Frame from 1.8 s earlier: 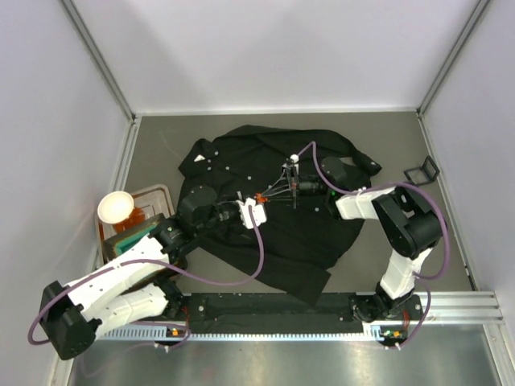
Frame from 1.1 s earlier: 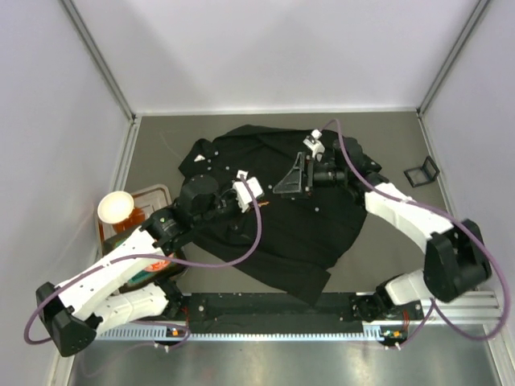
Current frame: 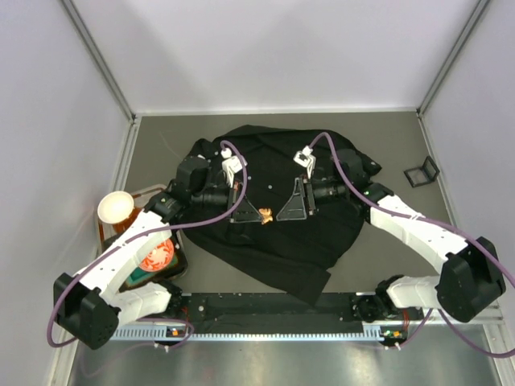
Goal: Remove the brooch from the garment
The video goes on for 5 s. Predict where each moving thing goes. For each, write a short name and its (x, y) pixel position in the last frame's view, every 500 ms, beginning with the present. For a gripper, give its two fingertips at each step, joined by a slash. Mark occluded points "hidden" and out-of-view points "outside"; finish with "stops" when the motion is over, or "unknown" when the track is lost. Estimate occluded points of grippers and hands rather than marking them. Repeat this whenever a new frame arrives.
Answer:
left gripper: (262, 219)/(262, 216) (264, 216)/(263, 214) (264, 215)/(263, 212) (258, 215)/(258, 212) stops
right gripper: (278, 220)/(276, 217) (271, 215)/(270, 212) (267, 212)/(266, 210) (268, 212)/(267, 208) (267, 210)/(267, 206) (267, 208)/(266, 205) (267, 208)/(266, 205) (267, 210)/(266, 207) stops

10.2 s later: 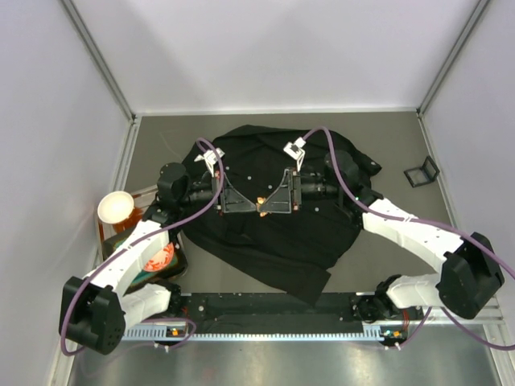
orange and gold brooch: (263, 206) (263, 204) (259, 206) (260, 206) (260, 203) (259, 200) (277, 189) (348, 174) (398, 180) (409, 174) (415, 175)
left gripper: (258, 210)/(257, 207) (258, 207)/(257, 203) (254, 209)/(253, 206) (255, 209)/(254, 205) (256, 206)/(255, 202) (255, 203)/(254, 199) (245, 203)/(251, 186) (240, 196)/(251, 180) (246, 197)/(261, 185) (257, 201)/(272, 192) (258, 202)/(274, 194)
right gripper: (260, 211)/(259, 208) (276, 214)/(274, 210) (266, 223)/(271, 206) (263, 217)/(268, 203) (263, 211)/(266, 200) (262, 206)/(264, 198) (278, 193)/(280, 189) (346, 179)/(350, 176) (395, 185)/(399, 182) (405, 178)/(411, 177) (412, 178)/(417, 178)

